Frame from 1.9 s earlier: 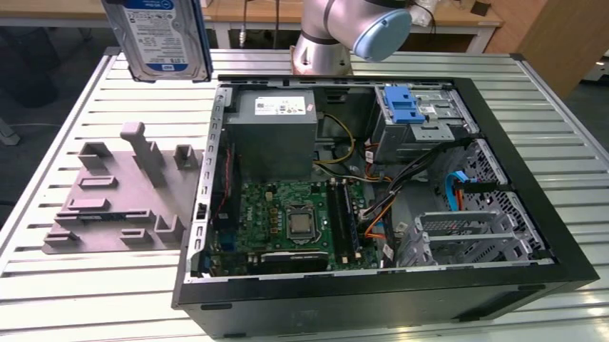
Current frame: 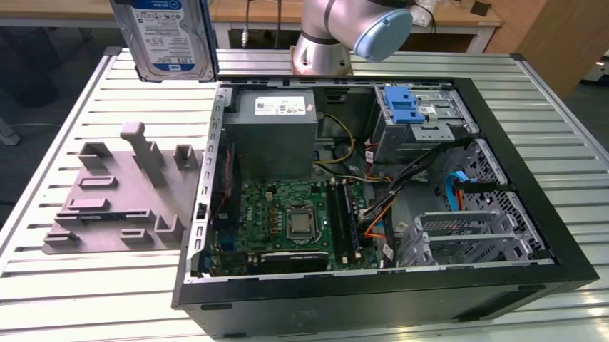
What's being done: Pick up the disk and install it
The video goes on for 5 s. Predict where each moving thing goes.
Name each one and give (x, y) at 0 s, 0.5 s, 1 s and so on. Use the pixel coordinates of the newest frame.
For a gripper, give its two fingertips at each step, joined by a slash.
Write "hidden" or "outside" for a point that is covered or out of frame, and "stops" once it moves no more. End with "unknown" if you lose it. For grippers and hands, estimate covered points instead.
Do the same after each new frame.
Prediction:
hard disk in blue caddy: (165, 27) (168, 27) (173, 27) (177, 27) (177, 31) (177, 36) (179, 39) (183, 41) (193, 41) (198, 41) (199, 41)
gripper: outside/(126, 3) outside/(131, 3) outside/(137, 3) outside/(141, 4) outside/(140, 7) (145, 0)/(139, 11) (144, 4)/(138, 16) (151, 5)/(145, 17) (161, 6)/(155, 17) (166, 6)/(161, 17) (167, 6)/(161, 17)

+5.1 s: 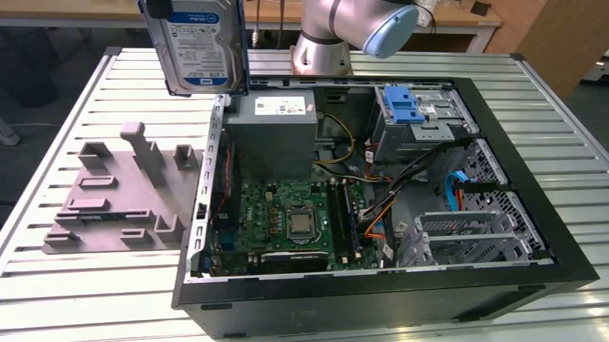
hard disk in blue caddy: (199, 41) (201, 41) (204, 41) (205, 42) (206, 43) (211, 44) (223, 45) (236, 46) (239, 50) (244, 55) (256, 58)
gripper: (167, 6)/(161, 17) (169, 6)/(164, 17) (172, 6)/(167, 17) (174, 6)/(169, 17) (173, 8)/(168, 20) (178, 9)/(173, 20) (194, 9)/(190, 21) (205, 10)/(202, 21) (209, 14)/(205, 26) (212, 20)/(209, 32) (224, 24)/(222, 37)

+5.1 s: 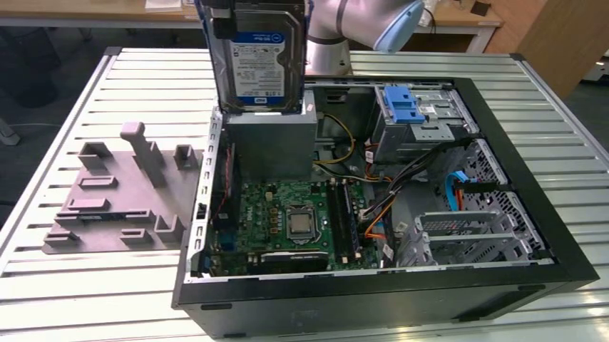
hard disk in blue caddy: (259, 59) (268, 62) (275, 64) (278, 66) (282, 67) (286, 68) (289, 68) (293, 68) (298, 74) (307, 81) (319, 88)
gripper: (227, 25)/(225, 37) (238, 28)/(236, 41) (247, 31)/(245, 45) (254, 34)/(253, 48) (254, 35)/(253, 48) (254, 35)/(253, 48) (255, 35)/(254, 48) (262, 36)/(261, 49) (272, 40)/(272, 53) (273, 51)/(273, 65) (288, 57)/(289, 72)

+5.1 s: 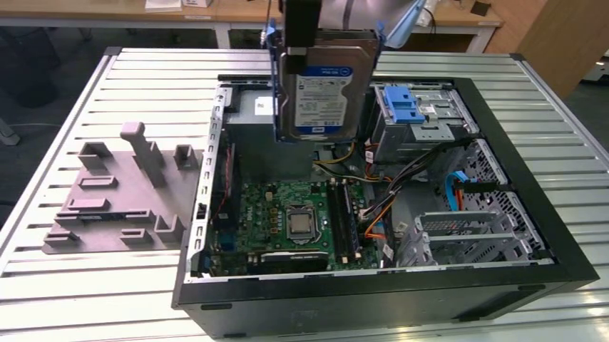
hard disk in blue caddy: (322, 89) (335, 90) (337, 90) (337, 90) (338, 94) (340, 104) (342, 114) (344, 123) (349, 128) (355, 131) (361, 135)
gripper: (292, 57)/(293, 72) (305, 59)/(307, 74) (307, 59)/(309, 74) (307, 59)/(309, 74) (307, 59)/(309, 74) (308, 65)/(310, 81) (309, 74)/(311, 90) (311, 90)/(313, 108) (317, 96)/(319, 115) (327, 98)/(330, 116) (332, 101)/(335, 120)

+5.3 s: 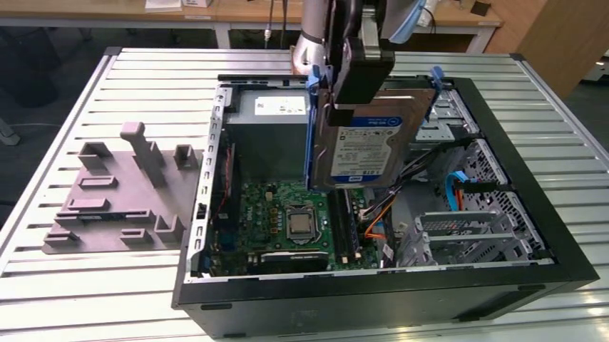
hard disk in blue caddy: (364, 137) (367, 143) (372, 148) (379, 152) (381, 153) (383, 158) (385, 163) (397, 164) (410, 165) (418, 167) (422, 169)
gripper: (333, 105)/(336, 124) (335, 111)/(339, 130) (338, 117)/(342, 137) (346, 120)/(351, 140) (348, 121)/(352, 141) (349, 127)/(354, 148) (351, 131)/(356, 152) (366, 131)/(372, 152) (380, 132)/(387, 153) (384, 138)/(391, 160) (394, 140)/(402, 162)

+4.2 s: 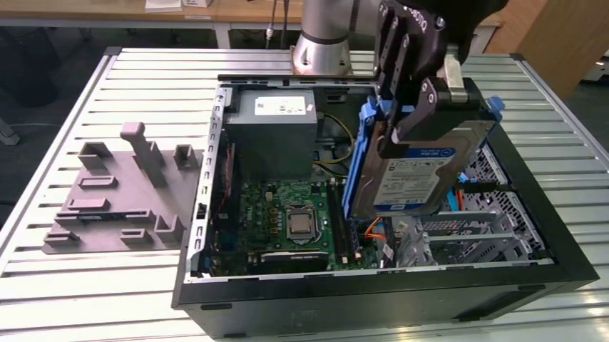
hard disk in blue caddy: (415, 165) (419, 168) (424, 170) (428, 173) (429, 173) (434, 173) (448, 174) (457, 177) (466, 179) (478, 180) (491, 180)
gripper: (381, 134)/(388, 155) (387, 139)/(394, 161) (394, 140)/(402, 162) (394, 141)/(402, 163) (394, 142)/(402, 163) (400, 142)/(408, 163) (417, 142)/(426, 163) (425, 145)/(435, 167) (435, 148)/(445, 170) (450, 148)/(461, 171) (462, 149)/(473, 170)

